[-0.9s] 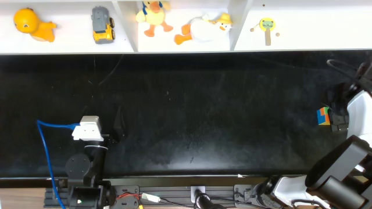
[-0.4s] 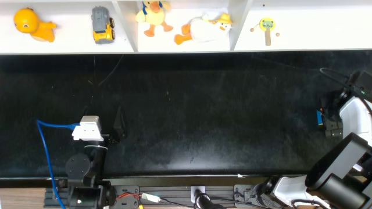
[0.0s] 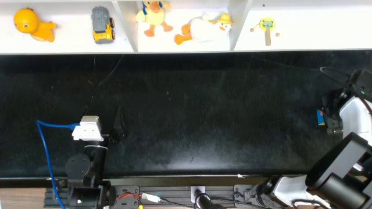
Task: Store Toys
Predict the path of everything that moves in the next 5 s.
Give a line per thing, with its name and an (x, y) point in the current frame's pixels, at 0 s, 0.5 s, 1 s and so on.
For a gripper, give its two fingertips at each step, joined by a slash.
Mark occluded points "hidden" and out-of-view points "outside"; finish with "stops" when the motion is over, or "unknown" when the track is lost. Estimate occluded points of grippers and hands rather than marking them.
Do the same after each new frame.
multicolored puzzle cube: (325, 116) (325, 116) (326, 115) (339, 103) hidden (366, 40) (347, 31) (331, 26) (326, 31) stops
robot's right gripper: (325, 104)/(332, 127) (322, 109)/(329, 128) (321, 114)/(327, 127) (341, 94)/(351, 106) (364, 67)/outside (357, 36)/outside (322, 25)/(337, 26) (315, 23)/(341, 26) (323, 32)/(351, 43) (293, 76)/(328, 77) (252, 109)/(282, 100)

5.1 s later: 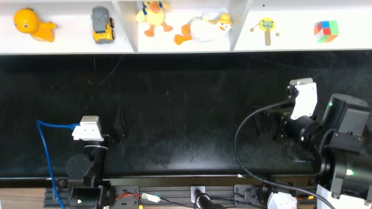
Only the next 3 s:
robot's right gripper: (251, 113)/(280, 105) (252, 114)/(282, 107) (246, 95)/(279, 80) (243, 109)/(273, 103) stops

